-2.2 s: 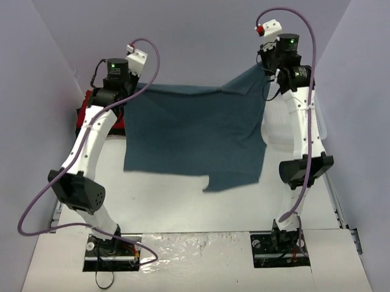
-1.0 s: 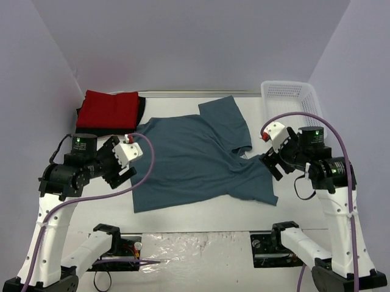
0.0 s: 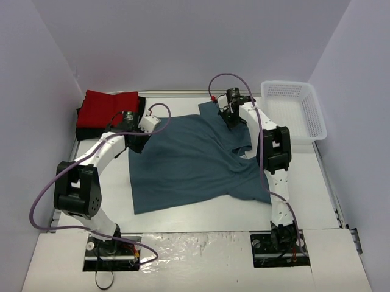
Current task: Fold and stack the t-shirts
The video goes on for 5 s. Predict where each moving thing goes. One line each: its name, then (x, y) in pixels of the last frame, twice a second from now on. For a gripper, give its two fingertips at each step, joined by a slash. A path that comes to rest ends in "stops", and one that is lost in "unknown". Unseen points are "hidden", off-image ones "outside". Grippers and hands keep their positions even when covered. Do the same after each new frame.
teal t-shirt: (198, 158) (201, 158) (204, 158) (204, 158) (204, 158) (203, 157) (202, 153) (202, 147) stops
left gripper: (133, 148)/(140, 153) (140, 153)/(152, 137) (141, 152)/(154, 134) (148, 150)/(155, 142) (155, 152)/(160, 149) (155, 150)/(160, 149) (153, 144)/(156, 143) (150, 138)/(154, 136) (142, 140)/(153, 123) (132, 166)/(148, 144) (131, 170)/(147, 148)
right gripper: (221, 114)/(231, 128) (237, 115)/(243, 122) (245, 115)/(250, 121) (245, 114)/(250, 120) (230, 120)/(238, 130) (225, 129)/(233, 138) (221, 129)/(228, 135) (219, 123)/(225, 129) (221, 126)/(235, 141) (224, 164)/(245, 179) (218, 184)/(241, 196)

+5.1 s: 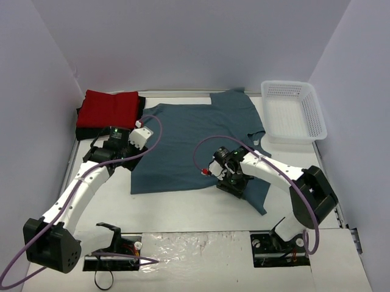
right gripper: (217, 186)/(240, 197) (219, 183)/(238, 193) (242, 171)/(247, 173) (243, 155)/(251, 160) (231, 148)/(248, 158) (217, 163)/(241, 174) (216, 174)/(239, 184) (221, 179)/(244, 186) (239, 176)/(244, 178) (261, 165)/(265, 165) (265, 161)/(270, 162)

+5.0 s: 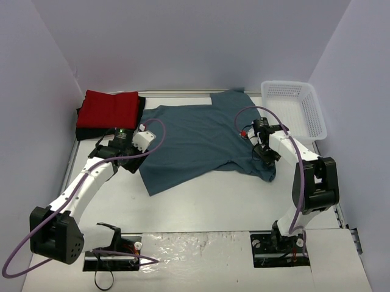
teal t-shirt: (203, 141) (203, 141) (203, 141) (203, 141) (203, 141) (203, 142) (205, 147) stops
left gripper: (133, 173)/(149, 151) (133, 173)/(149, 151) (133, 174)/(149, 154) (133, 174)/(149, 154) (133, 174)/(149, 154) (133, 174)/(149, 154) (133, 174)/(149, 154) (134, 175)/(149, 155) (136, 188)/(157, 173) (141, 196)/(163, 186) (144, 197)/(164, 189)
right gripper: (267, 162)/(271, 162) (239, 149)/(257, 162) (227, 158)/(246, 171) (230, 161)/(246, 171) (240, 165)/(247, 169) (244, 169)/(247, 170) (224, 187)/(228, 189) (198, 187)/(219, 200) (218, 163)/(237, 180) (228, 151)/(244, 171) (230, 151)/(245, 170)

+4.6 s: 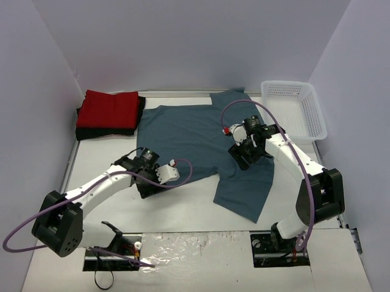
teal t-shirt: (206, 150) (206, 150) (205, 151) (205, 152) (205, 151) (205, 149) (205, 144) stops
left gripper: (143, 198)/(164, 189) (144, 197)/(165, 189) (136, 195)/(140, 193) (132, 192)/(135, 191) (136, 183)/(139, 182) (133, 175)/(136, 174) (129, 167)/(132, 166) (127, 163)/(130, 162) stops
right gripper: (229, 150)/(245, 170) (230, 151)/(246, 170) (235, 153)/(251, 172) (238, 166)/(257, 183) (236, 176)/(258, 190) (233, 175)/(254, 188) (230, 165)/(251, 178) (231, 175)/(253, 187) (227, 192)/(251, 203) (225, 194)/(250, 204) (230, 194)/(251, 201)

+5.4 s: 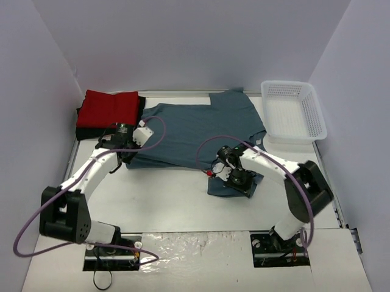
teal t-shirt: (204, 140) (198, 148) (199, 145) (200, 142) (199, 140) stops
left gripper: (125, 163)/(128, 162) (118, 185)/(121, 183) (118, 181)/(121, 180) (120, 177)/(124, 174) (124, 171)/(135, 162) (129, 165)/(146, 150) (123, 175)/(142, 159) (121, 185)/(141, 170) (122, 187)/(140, 177) (125, 179)/(134, 174) (126, 178)/(132, 175)
right gripper: (245, 194)/(249, 196) (259, 192)/(262, 193) (256, 174)/(260, 175) (252, 156)/(256, 157) (246, 142)/(250, 143) (239, 128)/(243, 130) (231, 126)/(244, 137) (233, 133)/(250, 148) (239, 142)/(257, 159) (243, 149)/(261, 166) (250, 160)/(263, 172)

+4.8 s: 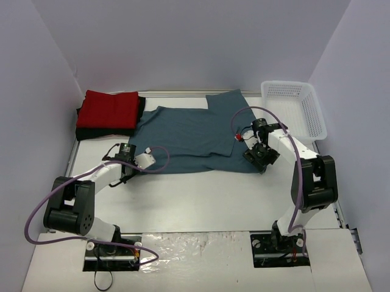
teal t-shirt: (198, 137) (198, 137) (200, 139) (202, 142) (208, 150) (203, 152) (198, 125) (201, 128) (201, 147) (202, 147) (208, 118)
left gripper: (126, 178)/(133, 174) (126, 178)/(129, 176) (125, 178)/(128, 176) (121, 176)/(124, 174) (117, 166)/(120, 164) (119, 150)/(122, 148) (120, 110)/(123, 108) (107, 127)/(110, 125) (109, 128)/(112, 126) (111, 116)/(114, 114) (111, 108)/(115, 106)
right gripper: (244, 155)/(263, 172) (260, 168)/(265, 172) (268, 167)/(271, 169) (274, 167)/(277, 169) (281, 163)/(284, 164) (275, 130)/(278, 133) (271, 93)/(273, 96) (281, 110)/(283, 113) (281, 111)/(283, 114) (281, 101)/(283, 104) (283, 95)/(285, 98)

